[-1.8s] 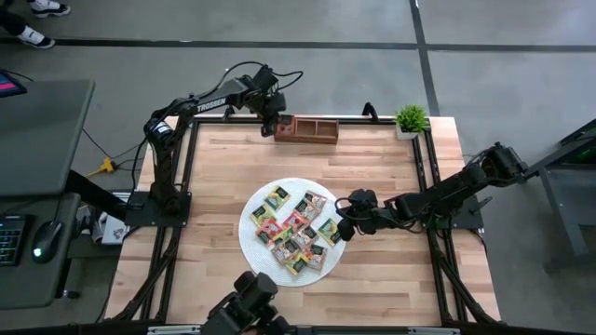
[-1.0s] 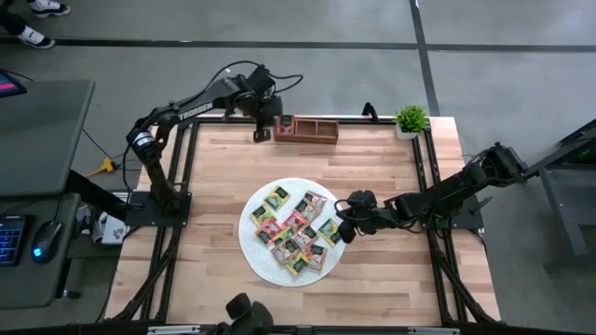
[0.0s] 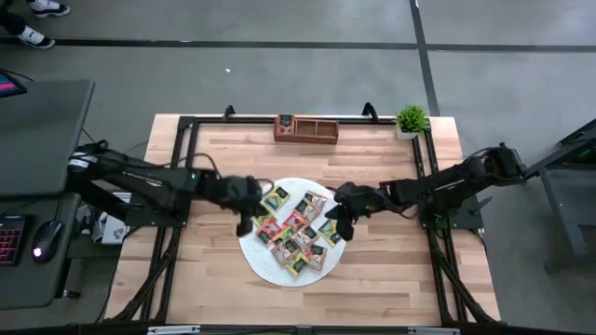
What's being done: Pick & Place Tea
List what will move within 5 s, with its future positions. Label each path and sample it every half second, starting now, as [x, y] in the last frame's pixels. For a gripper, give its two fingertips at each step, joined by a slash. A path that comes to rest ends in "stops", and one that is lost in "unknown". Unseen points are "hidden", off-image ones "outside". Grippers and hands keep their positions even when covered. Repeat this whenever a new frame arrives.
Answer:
robot's left gripper: [270, 213]/[270, 213] [277, 246]/[277, 246] [277, 254]/[277, 254] stops
robot's right gripper: [324, 216]/[324, 216] [322, 203]/[322, 203] [320, 222]/[320, 222] [313, 231]/[313, 231] [314, 234]/[314, 234] [311, 236]/[311, 236] [301, 250]/[303, 247] [295, 249]/[300, 244] [291, 251]/[296, 246] stops

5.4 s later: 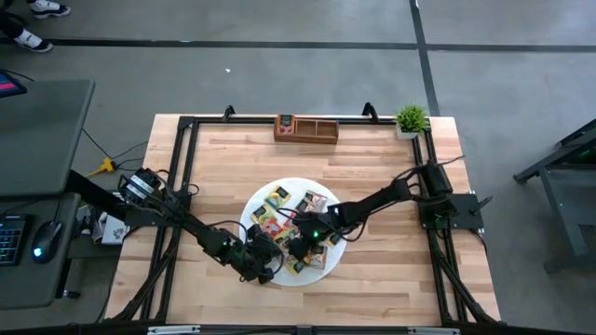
robot's right gripper: [288, 253]/[293, 249] [285, 248]/[290, 244] [283, 248]/[284, 247] [283, 250]/[285, 248] [280, 245]/[284, 242] [283, 247]/[286, 244] stops

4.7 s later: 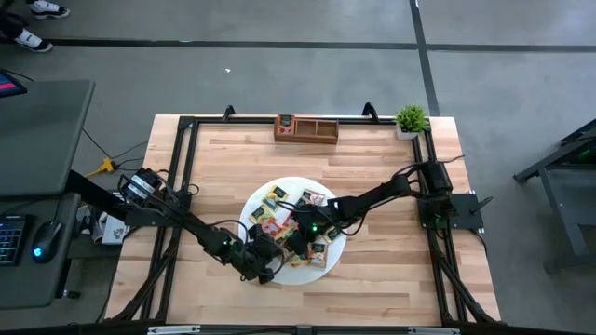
brown tea bag: [286, 248] [285, 248] [280, 232] [302, 167] [319, 120] [310, 112] [303, 107] [304, 115] [305, 119] stops
robot's left gripper: [280, 253]/[280, 254] [274, 243]/[275, 248] [247, 212]/[249, 218] [251, 205]/[252, 211] [260, 183]/[260, 188] [260, 179]/[261, 185] [260, 182]/[261, 187] stops
robot's right gripper: [288, 246]/[288, 246] [288, 246]/[288, 246] [286, 221]/[286, 221] [308, 162]/[308, 162] [324, 116]/[324, 116] [313, 110]/[313, 110] [307, 100]/[307, 100] [305, 112]/[305, 112] [310, 117]/[310, 117] stops

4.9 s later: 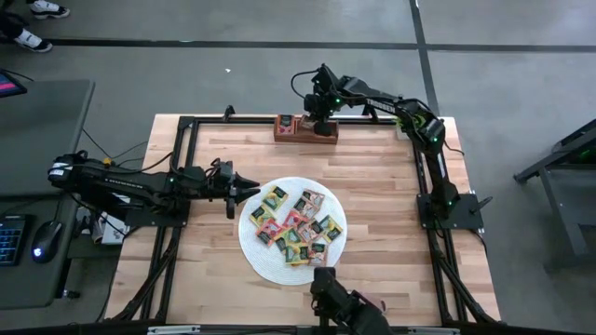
robot's left gripper: [260, 185]/[261, 190] [260, 185]/[261, 190] [260, 186]/[261, 191] [260, 189]/[260, 194] [267, 183]/[268, 187] [289, 193]/[288, 196] [289, 198]/[289, 201] [290, 202]/[289, 206] [297, 199]/[297, 203] stops
robot's right gripper: [309, 118]/[309, 118] [310, 119]/[310, 116] [309, 118]/[310, 113] [314, 130]/[314, 130] [315, 167]/[315, 167] [315, 197]/[315, 197] [312, 210]/[312, 210] [312, 214]/[312, 214] stops

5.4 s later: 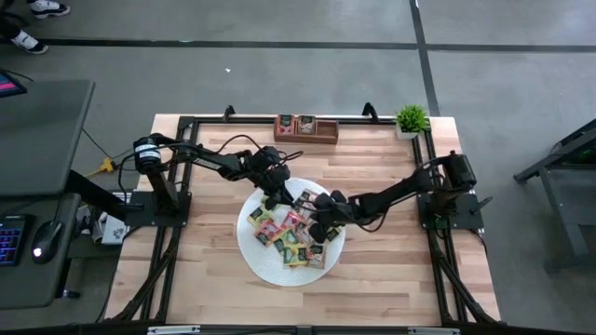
yellow tea bag: [295, 255] [295, 255] [295, 255] [297, 256] [299, 257] [298, 256] [298, 256] [300, 258] [305, 259] stops

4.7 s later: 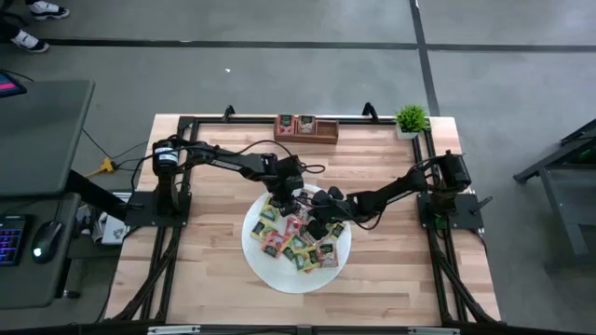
brown tea bag: [303, 212] [302, 212] [301, 206] [298, 191] hidden hidden [301, 113] [306, 110] [306, 114] [305, 119] [305, 121]
robot's left gripper: [295, 209]/[295, 209] [295, 208]/[295, 208] [295, 204]/[295, 204] [293, 180]/[293, 180] [294, 144]/[294, 144] [287, 123]/[287, 123] [297, 118]/[297, 118] stops
robot's right gripper: [308, 212]/[308, 212] [305, 207]/[305, 207] [317, 182]/[317, 182] [325, 190]/[325, 190] [324, 191]/[324, 191] [325, 191]/[325, 191] [326, 190]/[326, 190] [329, 191]/[329, 191] [332, 198]/[332, 198] stops

